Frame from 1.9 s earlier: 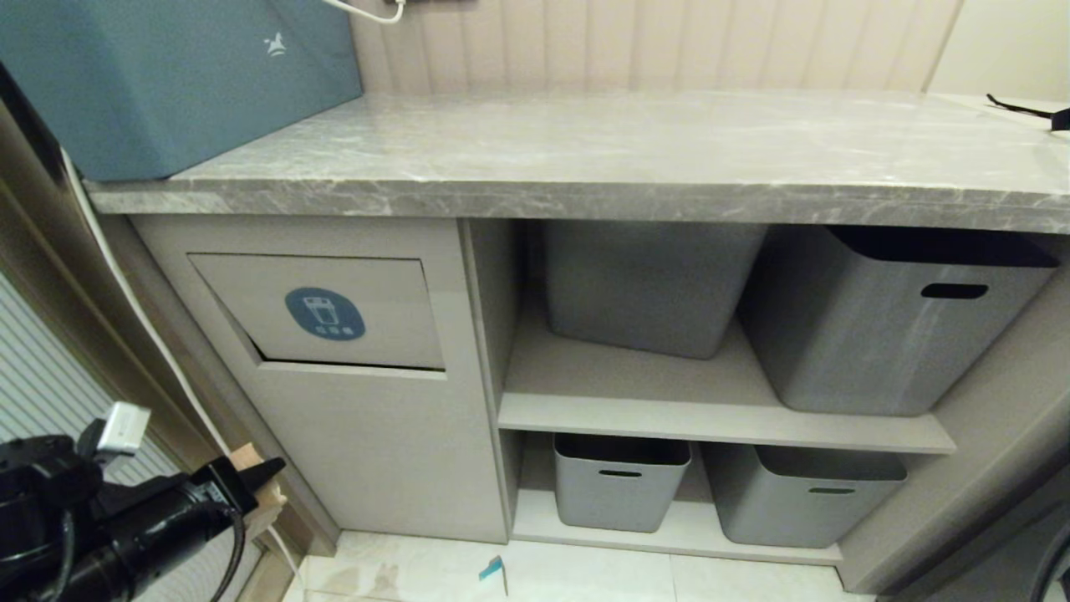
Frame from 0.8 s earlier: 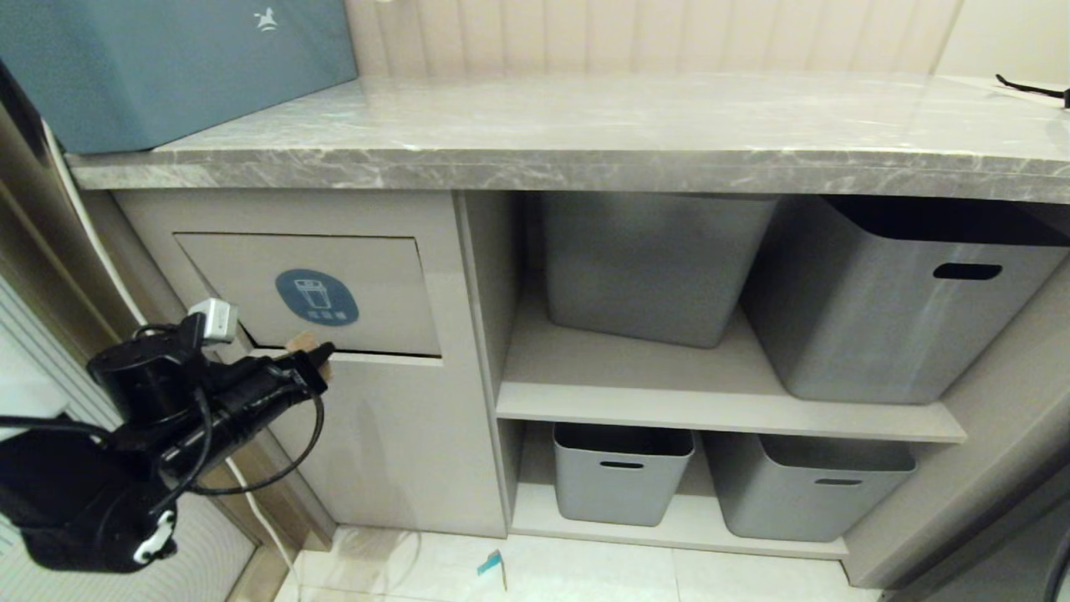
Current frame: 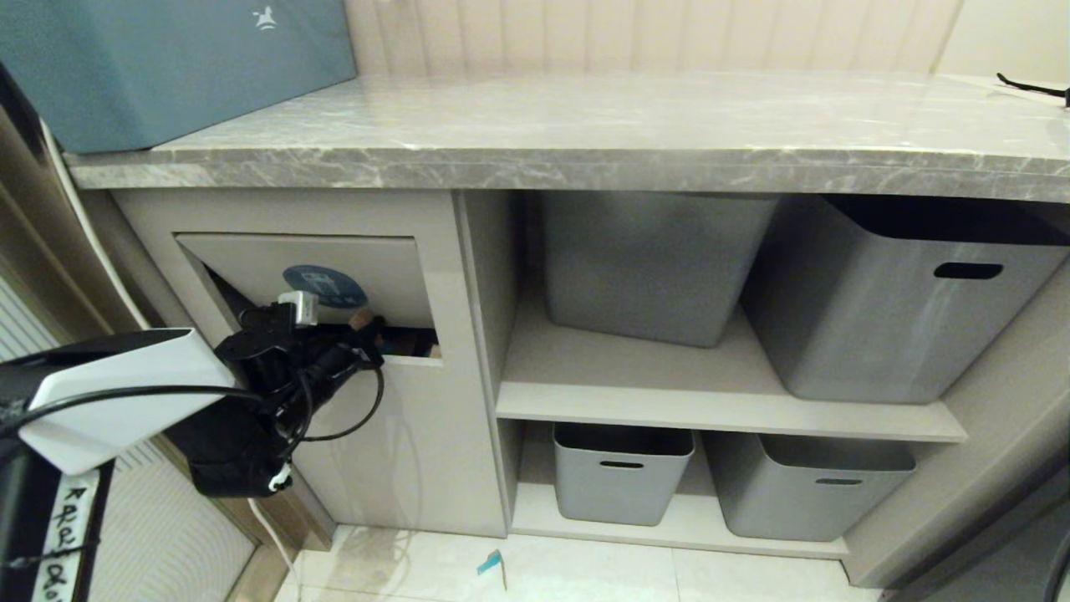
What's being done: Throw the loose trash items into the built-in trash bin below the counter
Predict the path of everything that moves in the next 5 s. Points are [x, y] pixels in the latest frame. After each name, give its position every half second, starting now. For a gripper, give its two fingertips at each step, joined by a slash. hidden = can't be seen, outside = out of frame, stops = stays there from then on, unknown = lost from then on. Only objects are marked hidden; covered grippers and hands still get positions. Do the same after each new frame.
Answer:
cardboard scrap with teal tape: [495, 565] [495, 565] [495, 565] [495, 565] [495, 565] [495, 566] [495, 567] [496, 561] [498, 543] [500, 524] [504, 500]
trash bin flap with blue sticker: [324, 283] [325, 281] [322, 286] [318, 291] [318, 293] [318, 293] [318, 294] [322, 290] [336, 275] [350, 261] [366, 243]
robot's left gripper: [379, 319]/[381, 319] [366, 319]/[396, 316] [360, 316]/[403, 311] [350, 349]/[388, 345] [307, 355]/[309, 355] [228, 364]/[231, 364] [109, 562]/[112, 563] outside stops

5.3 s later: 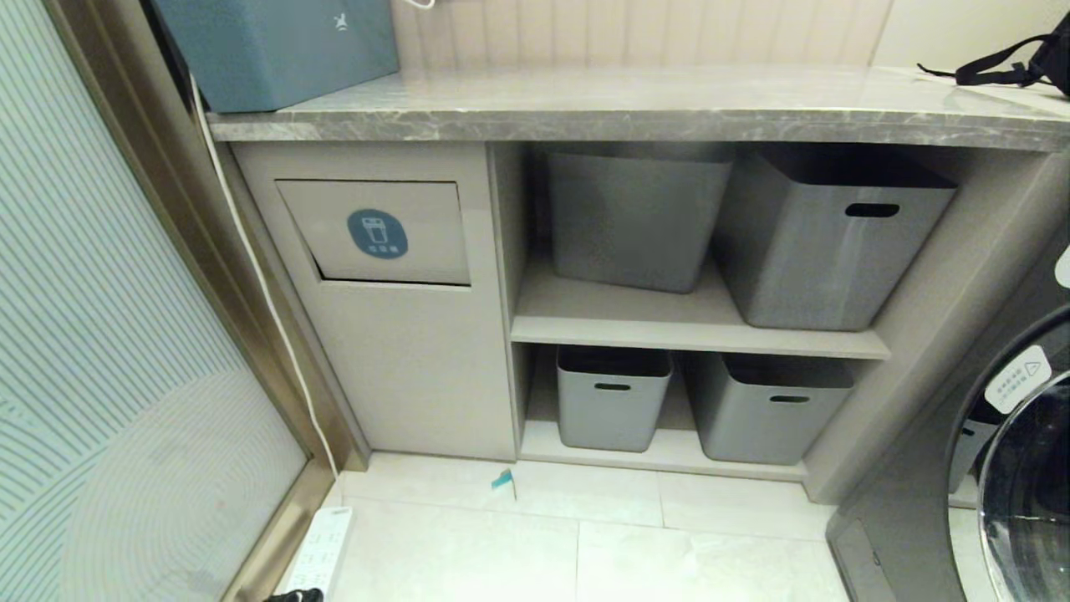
cardboard scrap with teal tape: [507, 482] [507, 480] [507, 480] [507, 480] [507, 480] [507, 480] [507, 480] [505, 456] [503, 431] [502, 406] [499, 381]
trash bin flap with blue sticker: [378, 231] [378, 229] [378, 229] [378, 229] [378, 229] [378, 229] [378, 229] [359, 196] [331, 154] [292, 104] [238, 54]

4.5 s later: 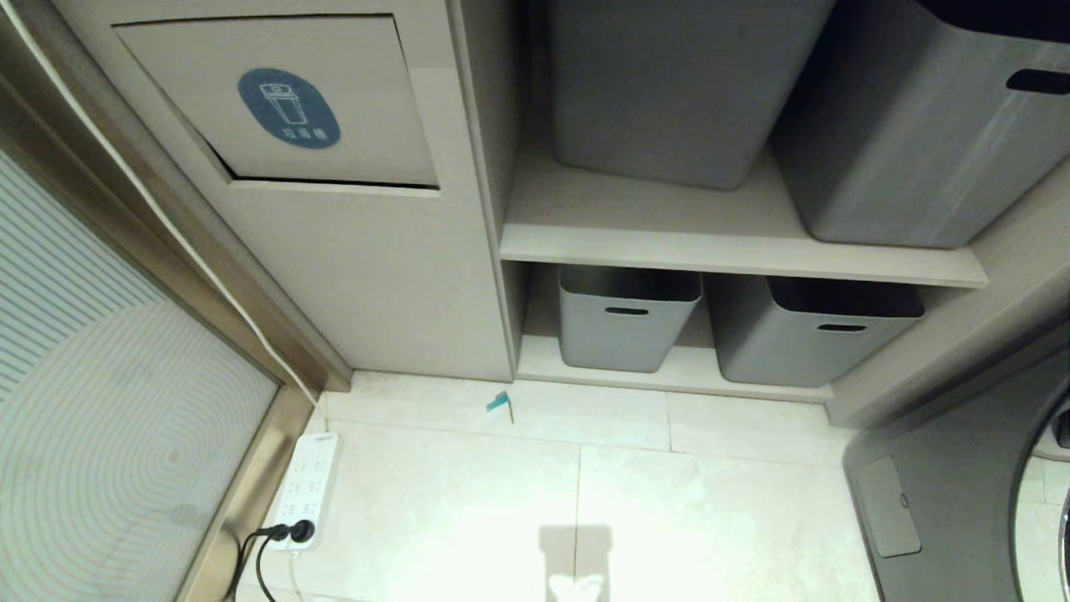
cardboard scrap with teal tape: [502, 405] [499, 380] [496, 355] [493, 329] [490, 304] stops
trash bin flap with blue sticker: [289, 100] [235, 50] [185, 6] [167, 2] hidden hidden hidden hidden hidden hidden hidden
robot's left gripper: outside outside outside outside outside outside outside outside [209, 543]/[212, 544] [387, 439]/[388, 439] [449, 370]/[451, 370]

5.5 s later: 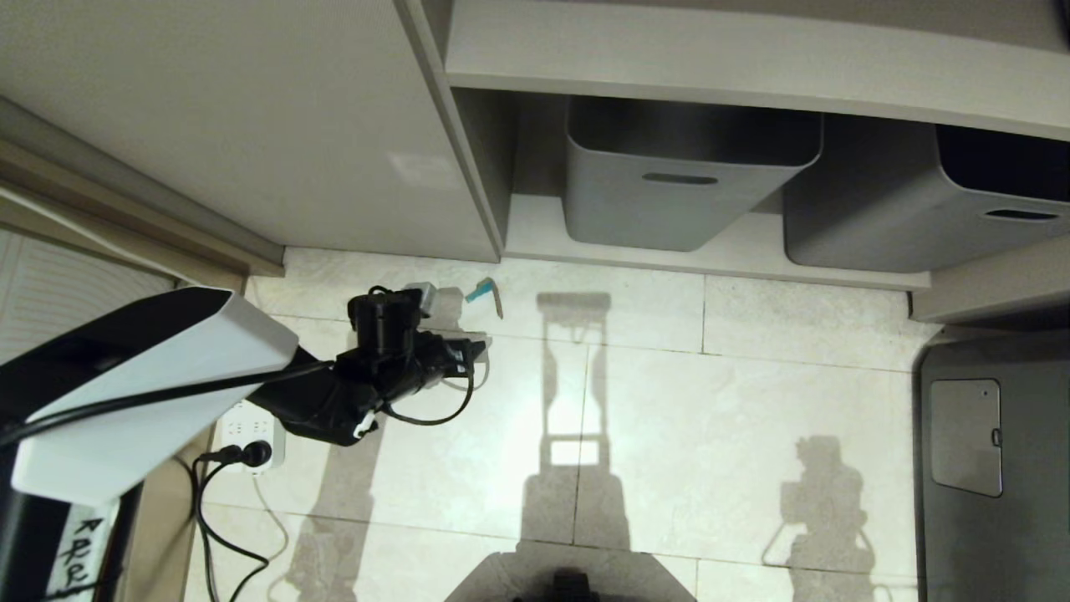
cardboard scrap with teal tape: [488, 296] [488, 296] [488, 296] [488, 296] [488, 296] [489, 296] [488, 295] [476, 290] [451, 288] [348, 306] [174, 328]
robot's left gripper: [461, 345]/[491, 347] [459, 327]/[507, 324] [474, 321]/[526, 317] [473, 317]/[527, 311] [475, 315]/[528, 309] [476, 316]/[530, 310] [490, 314]/[515, 311] [498, 306]/[500, 306] [484, 299]/[486, 298] [407, 330]/[409, 330] [152, 355]/[155, 354]

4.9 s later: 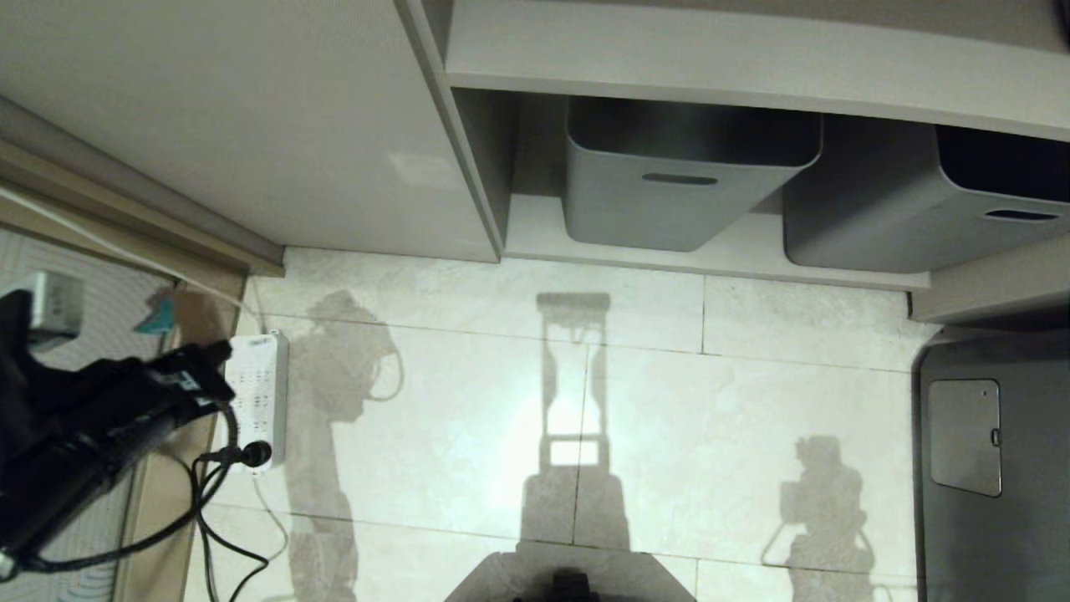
cardboard scrap with teal tape: [191, 318] [130, 355] [72, 394] [48, 401] [25, 404] [8, 440] [1, 494] [1, 504] [3, 502] [5, 500] [9, 509]
trash bin flap with blue sticker: hidden hidden hidden hidden hidden [188, 10] [228, 39] [278, 91] [315, 139] [352, 188] [372, 220]
robot's left gripper: [225, 347]/[227, 347] [107, 386]/[110, 386] [102, 426]/[105, 426] [77, 425]/[81, 426] [62, 430]/[66, 431] [20, 461]/[24, 461] outside outside [8, 533]/[12, 534] stops

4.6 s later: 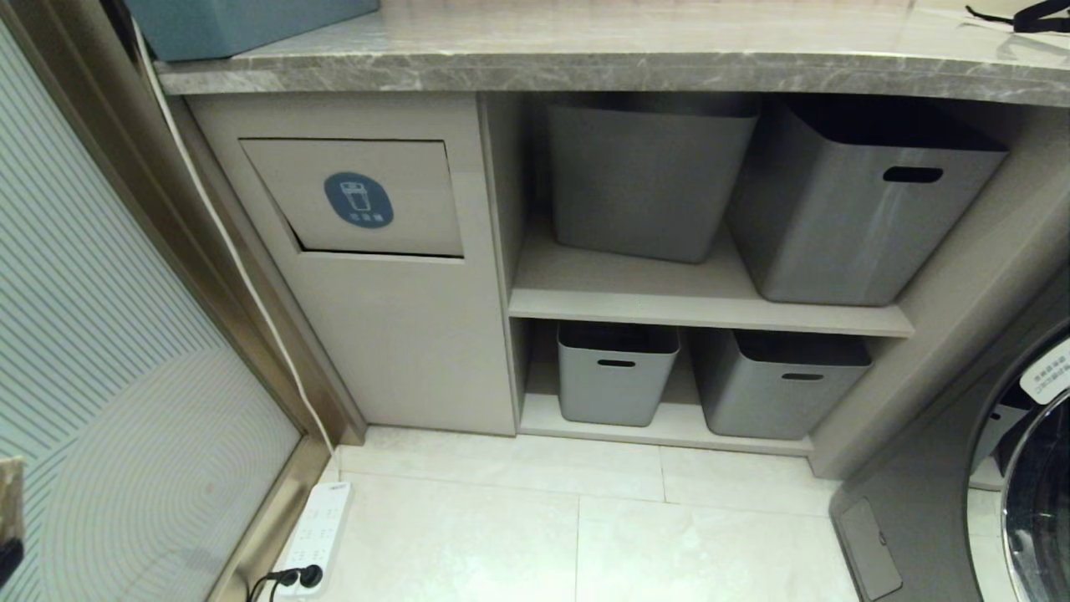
cardboard scrap with teal tape: [5, 500] [10, 512] [16, 525] [28, 548] [45, 569] [52, 573] [57, 577] [57, 574] [48, 534] [66, 374] [206, 339]
trash bin flap with blue sticker: [359, 197] [375, 225] [388, 249] [388, 249] [388, 249] [383, 256] [363, 282] [341, 308] [328, 321] stops
robot's left gripper: [12, 536]/[16, 537] [13, 539]/[17, 539] [49, 553]/[53, 554] [68, 580]/[71, 580] [77, 596]/[80, 596] outside outside outside [74, 579]/[78, 579] [107, 398]/[110, 398] [231, 365]/[234, 365]

